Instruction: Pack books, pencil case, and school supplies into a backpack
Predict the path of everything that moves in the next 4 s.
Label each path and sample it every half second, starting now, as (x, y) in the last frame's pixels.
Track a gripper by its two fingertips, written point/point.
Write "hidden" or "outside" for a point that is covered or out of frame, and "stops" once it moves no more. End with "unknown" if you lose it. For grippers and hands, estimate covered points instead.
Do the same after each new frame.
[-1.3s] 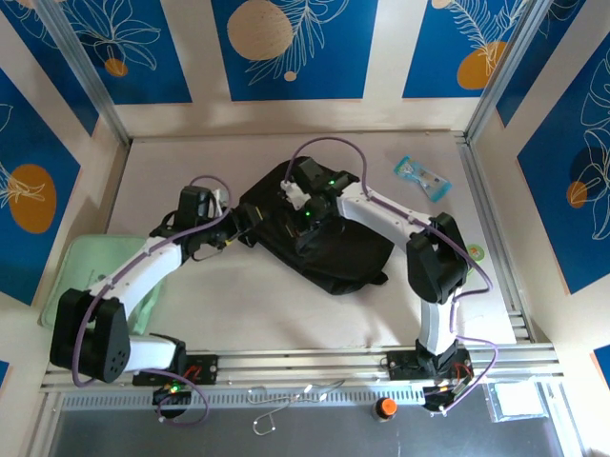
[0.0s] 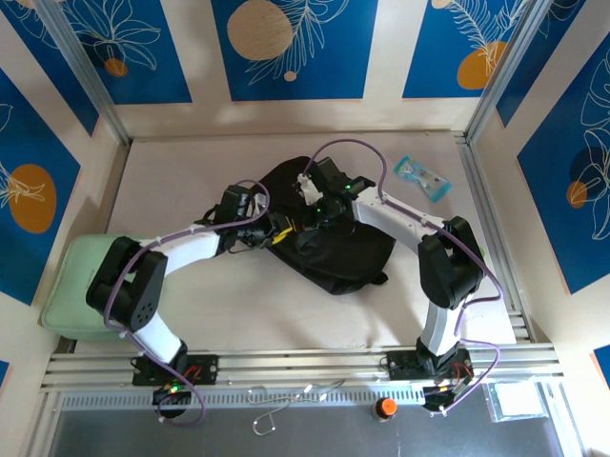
black backpack: (322, 226) (324, 225) (324, 221) (322, 208) stops
left gripper: (290, 226)/(292, 229) (288, 229)/(289, 232) (287, 222)/(287, 226) (271, 185)/(279, 191) (185, 199)/(237, 201) (169, 223)/(220, 223) (168, 230)/(217, 233) (177, 222)/(224, 229) (177, 220)/(223, 227)
right gripper: (301, 230)/(295, 228) (321, 212)/(317, 209) (341, 193)/(339, 189) (353, 183)/(364, 180) (384, 181)/(435, 185) (389, 204)/(440, 212) (392, 213)/(443, 223) stops

